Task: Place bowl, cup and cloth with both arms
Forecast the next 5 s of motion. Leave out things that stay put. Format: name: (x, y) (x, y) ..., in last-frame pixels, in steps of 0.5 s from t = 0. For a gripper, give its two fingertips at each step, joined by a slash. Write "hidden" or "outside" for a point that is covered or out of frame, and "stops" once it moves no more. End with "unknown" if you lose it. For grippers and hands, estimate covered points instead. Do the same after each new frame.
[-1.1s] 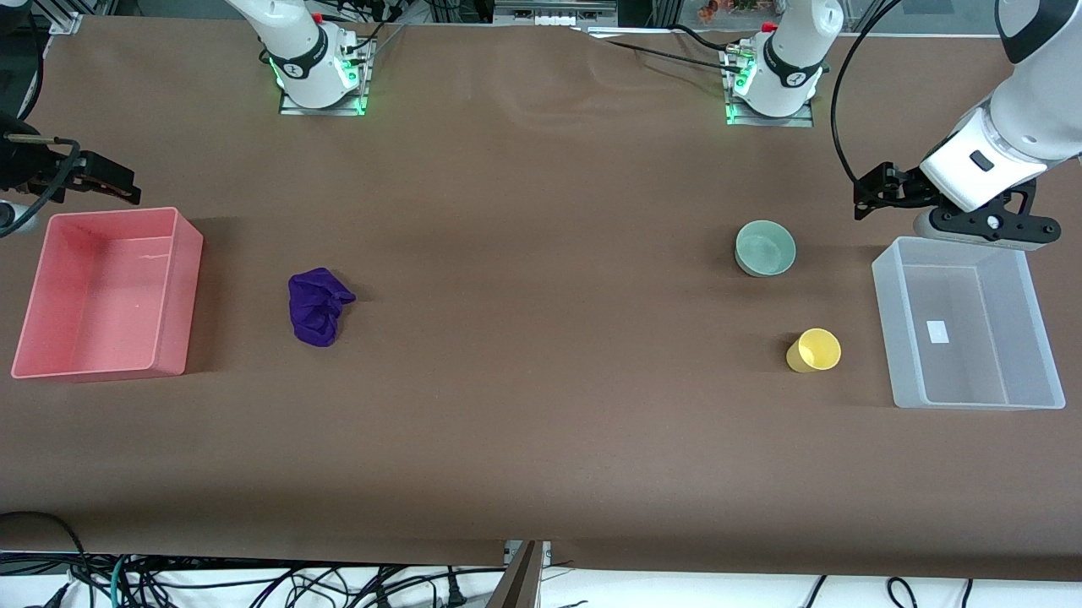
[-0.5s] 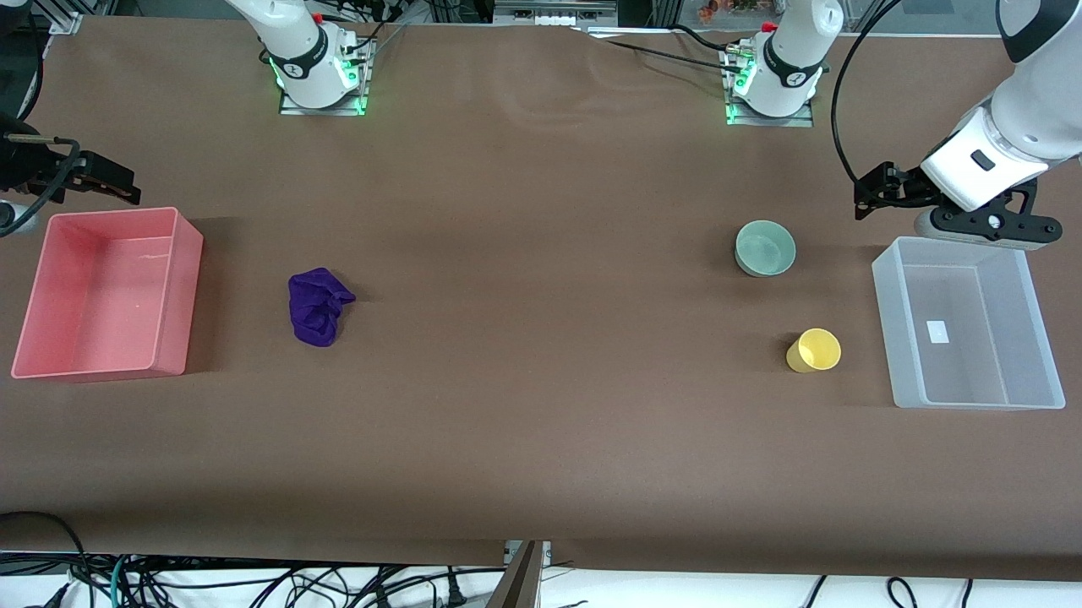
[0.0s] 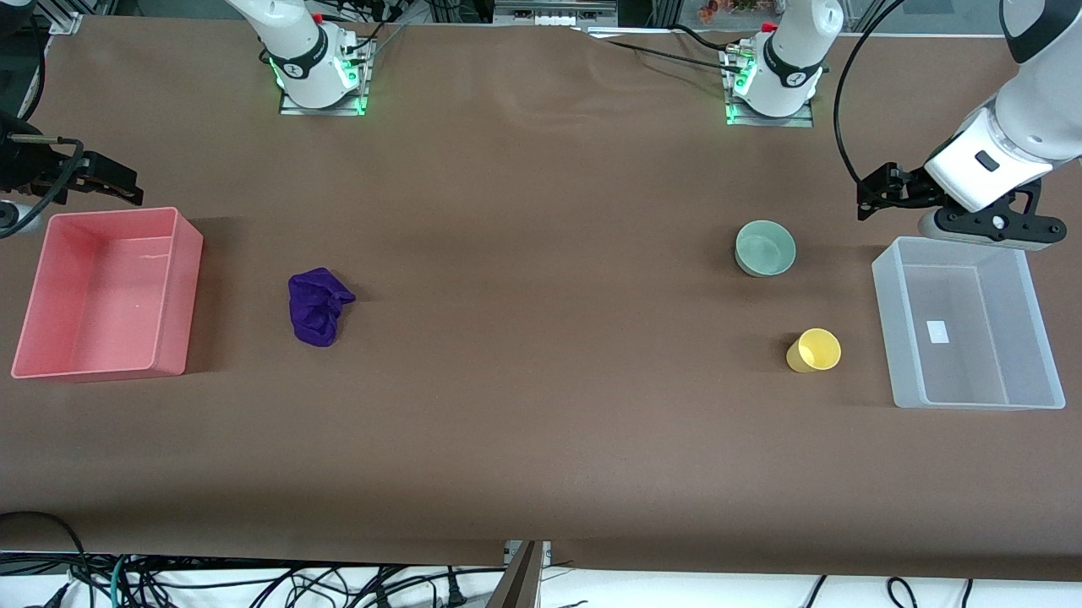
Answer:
green bowl: (764, 248) (764, 248) (764, 248) (764, 248) (764, 248) (764, 248) (783, 246) (808, 242) (834, 239) (932, 259) (957, 305)
robot's left gripper: (863, 214)/(929, 222) (869, 215)/(935, 222) (868, 214)/(934, 221) (882, 219)/(947, 224) (846, 235)/(901, 239) (774, 239)/(818, 248) (772, 240)/(799, 255) (787, 254)/(788, 255) (847, 249)/(848, 250) (986, 270)/(987, 270) (981, 326)/(983, 326)
robot's right gripper: (68, 198)/(137, 198) (68, 198)/(137, 199) (67, 201)/(136, 202) (66, 202)/(136, 203) (66, 207)/(135, 207) (119, 277)/(180, 277) (202, 338)/(254, 335) (295, 318)/(339, 322) (296, 303)/(340, 306) (278, 295)/(324, 294) (276, 285)/(321, 283)

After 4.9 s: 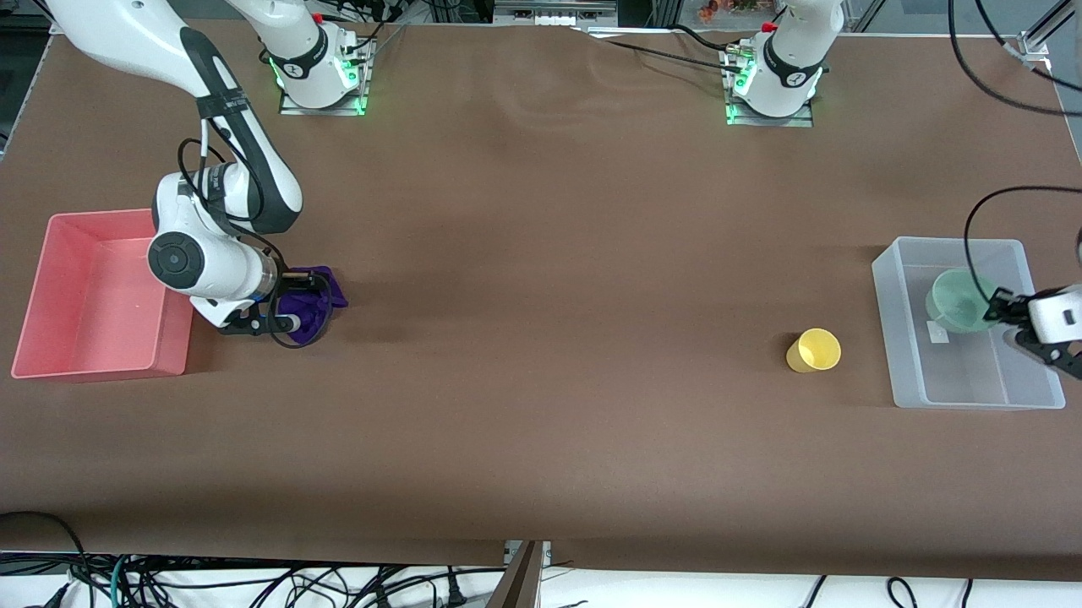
green bowl: (960, 301) (942, 325) (942, 326) (942, 326) (942, 326) hidden hidden (942, 326) stops
yellow cup: (813, 351) (813, 351) (813, 351) (813, 351) (813, 351) (813, 351) (867, 333) (958, 301) (965, 307) (954, 320) (953, 323)
purple cloth: (309, 304) (309, 304) (295, 312) (224, 301) (94, 267) (118, 286) (130, 296) stops
robot's left gripper: (989, 315)/(990, 316) (964, 329)/(978, 337) (970, 322)/(1014, 349) (899, 328)/(949, 349) (830, 343)/(869, 356) (827, 351)/(834, 352) (868, 331)/(869, 331) (989, 295)/(991, 295) (974, 314)/(975, 314) (972, 320)/(981, 322) (970, 304)/(1014, 318)
robot's right gripper: (276, 287)/(321, 285) (282, 284)/(325, 282) (302, 294)/(313, 294) (226, 295)/(230, 295) (60, 245)/(65, 244) (84, 270)/(88, 269) (125, 289)/(137, 285) (56, 295)/(105, 280) (129, 272)/(187, 265) (109, 248)/(175, 242) (50, 227)/(123, 225)

